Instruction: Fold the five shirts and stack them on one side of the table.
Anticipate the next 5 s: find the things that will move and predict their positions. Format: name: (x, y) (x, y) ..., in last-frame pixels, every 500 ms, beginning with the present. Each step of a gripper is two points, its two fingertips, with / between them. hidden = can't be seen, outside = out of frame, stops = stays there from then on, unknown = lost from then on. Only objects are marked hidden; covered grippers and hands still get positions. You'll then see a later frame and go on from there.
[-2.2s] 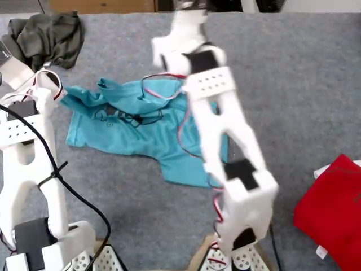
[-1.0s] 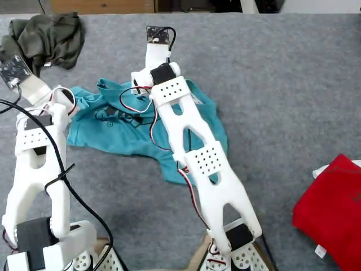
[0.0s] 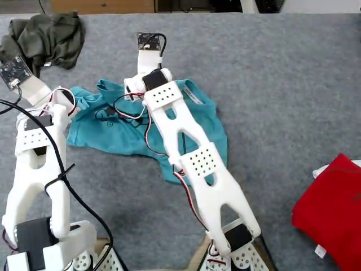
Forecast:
teal printed T-shirt: (155, 126) (155, 125) (155, 124) (155, 116) (162, 106) (172, 100) (177, 128) (181, 147) (185, 161) (187, 167) (180, 140)
left gripper: (71, 110)/(73, 107) (71, 110)/(74, 107) (72, 110)/(74, 107) (69, 103)/(71, 100) (61, 84)/(64, 82) (32, 66)/(36, 63) (5, 94)/(6, 91) (0, 109)/(0, 105) (0, 117)/(0, 114) (0, 120)/(0, 116) (0, 99)/(0, 96)
right gripper: (145, 108)/(149, 107) (148, 96)/(151, 95) (151, 83)/(154, 83) (165, 50)/(169, 50) (215, 15)/(220, 15) (267, 2)/(273, 2) (315, 27)/(323, 30) (336, 38)/(342, 41) (350, 42)/(352, 46) (357, 43)/(358, 46) (340, 25)/(344, 27)

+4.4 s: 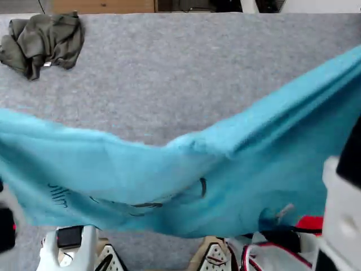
teal printed T-shirt: (189, 172) (181, 145) (174, 119) (159, 97) (150, 83) (145, 81) (146, 78) (147, 76) (151, 78) (154, 86) (156, 97)
left gripper: (0, 124)/(0, 120) (0, 104)/(0, 100) (0, 83)/(0, 79) (1, 61)/(1, 58) (3, 48)/(8, 46) (16, 51)/(21, 49) (38, 37)/(42, 34) (50, 26)/(54, 24) (58, 35)/(62, 33) (64, 57)/(68, 55) (67, 79)/(71, 77)
right gripper: (360, 46)/(360, 50) (343, 28)/(347, 31) (325, 11)/(332, 11) (293, 0)/(301, 0) (257, 0)/(263, 0) (235, 0)/(241, 0) (226, 0)/(231, 0) (222, 0)/(227, 0) (220, 0)/(225, 0) (224, 6)/(229, 6) (228, 37)/(232, 37)

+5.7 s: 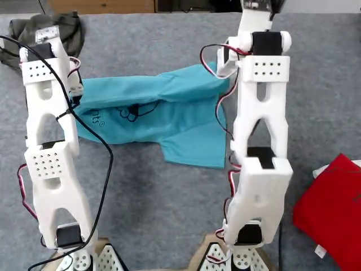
left gripper: (71, 108)/(74, 107) (71, 110)/(75, 108) (73, 116)/(76, 115) (75, 126)/(79, 125) (70, 125)/(74, 124) (70, 128)/(77, 126) (68, 126)/(81, 122) (66, 124)/(83, 118) (66, 124)/(83, 118) (68, 126)/(86, 119) (70, 128)/(89, 121)
right gripper: (232, 81)/(236, 81) (228, 109)/(232, 109) (225, 122)/(229, 122) (224, 124)/(228, 124) (224, 123)/(228, 123) (224, 124)/(228, 124) (222, 126)/(233, 126) (211, 128)/(227, 126) (187, 128)/(202, 123) (181, 130)/(196, 125) (176, 132)/(190, 126)

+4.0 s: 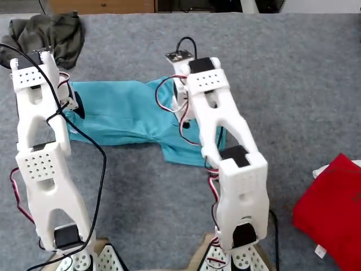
left gripper: (66, 124)/(83, 118) (68, 126)/(86, 119) (70, 128)/(89, 121) (72, 129)/(91, 122) stops
right gripper: (187, 128)/(202, 123) (181, 130)/(196, 125) (176, 132)/(190, 126) (171, 135)/(184, 128) (170, 151)/(183, 143) (170, 160)/(183, 151) (171, 139)/(184, 131) (168, 136)/(178, 130) (171, 140)/(176, 137) (176, 147)/(181, 144) (180, 146)/(185, 143)

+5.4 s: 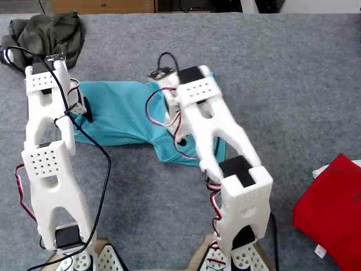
right gripper: (183, 145)/(188, 142) (188, 144)/(197, 139) (191, 145)/(201, 139) (192, 146)/(204, 141) (194, 147)/(207, 142) (196, 151)/(208, 146) (194, 148)/(206, 144) (191, 146)/(205, 142) (187, 146)/(201, 142) (186, 151)/(198, 147) (194, 150)/(201, 147)

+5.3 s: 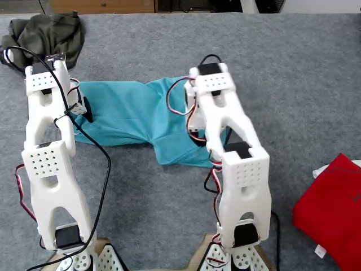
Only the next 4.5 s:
right gripper: (201, 146)/(206, 145) (207, 160)/(213, 158) (207, 161)/(216, 161) (210, 102)/(226, 102) (207, 101)/(222, 101) (203, 99)/(219, 100) (202, 97)/(214, 98) (206, 92)/(210, 93) (216, 82)/(220, 83) (221, 79)/(225, 80)

